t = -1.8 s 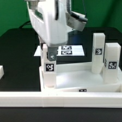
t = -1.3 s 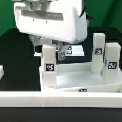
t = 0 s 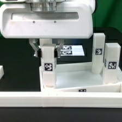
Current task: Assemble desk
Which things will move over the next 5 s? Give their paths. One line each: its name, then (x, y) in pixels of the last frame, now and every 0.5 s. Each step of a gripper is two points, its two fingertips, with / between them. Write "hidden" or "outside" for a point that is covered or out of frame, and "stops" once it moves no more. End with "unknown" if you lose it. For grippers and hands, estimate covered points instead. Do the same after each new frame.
gripper: (41, 56)/(55, 56) (42, 56)/(54, 57) (42, 56)/(50, 59) (43, 55)/(45, 59) (43, 54)/(44, 60) (42, 52)/(55, 60) (40, 54)/(62, 59) (38, 56)/(64, 57) (38, 57)/(60, 56) (43, 57)/(55, 57) (44, 56)/(54, 58)

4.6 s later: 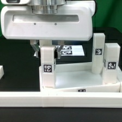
white desk leg: (48, 67) (49, 67) (49, 67) (50, 67) (50, 67) (50, 67) (50, 67) (49, 67) (47, 67) (46, 68) (46, 68)
gripper: (43, 57)/(55, 57) (44, 56)/(54, 58) (48, 56)/(52, 60) (47, 55)/(52, 61) (41, 54)/(58, 61) (38, 56)/(63, 59) (36, 57)/(63, 57) (37, 58)/(58, 57) (42, 57)/(54, 57) (38, 57)/(48, 59) (41, 57)/(45, 60)

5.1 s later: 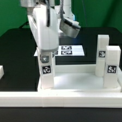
gripper: (42, 57)/(45, 61) (44, 57)/(44, 61) (42, 55)/(50, 63) (38, 56)/(58, 61) (34, 58)/(60, 59) (38, 58)/(56, 58) (40, 58)/(51, 59) (39, 57)/(46, 60) (42, 57)/(43, 61) (42, 56)/(43, 62) (38, 55)/(53, 62)

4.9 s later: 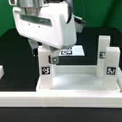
white desk leg: (46, 69) (46, 69) (46, 69) (45, 69) (44, 69) (42, 69) stops
white desk top with attached legs: (78, 81) (78, 81) (78, 81) (78, 81) (78, 81) (77, 80) (75, 80) stops
gripper: (39, 55)/(51, 62) (35, 57)/(59, 60) (33, 59)/(60, 58) (37, 59)/(53, 58) (38, 58)/(50, 59) (37, 58)/(45, 60) (40, 57)/(41, 62) (40, 56)/(43, 64) (34, 56)/(50, 62) (30, 59)/(55, 60) (28, 59)/(55, 58)

